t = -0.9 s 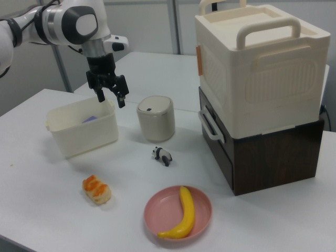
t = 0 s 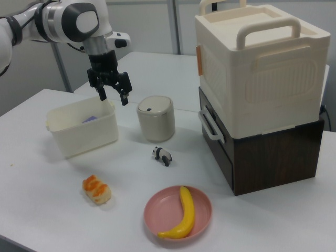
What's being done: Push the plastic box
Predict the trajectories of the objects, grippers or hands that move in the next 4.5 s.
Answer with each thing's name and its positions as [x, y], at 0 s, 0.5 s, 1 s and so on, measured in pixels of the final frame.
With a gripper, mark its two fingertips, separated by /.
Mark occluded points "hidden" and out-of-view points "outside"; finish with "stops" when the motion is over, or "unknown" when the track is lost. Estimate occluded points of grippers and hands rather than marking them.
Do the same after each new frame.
gripper: [125, 104]/[105, 100] [114, 107]/[93, 103] [102, 101]/[80, 98] [95, 101]/[71, 102] [102, 115]/[78, 121] [108, 121]/[85, 129] [99, 128]/[78, 136] [100, 123]/[80, 132] [111, 112]/[87, 118] [120, 105]/[98, 104]

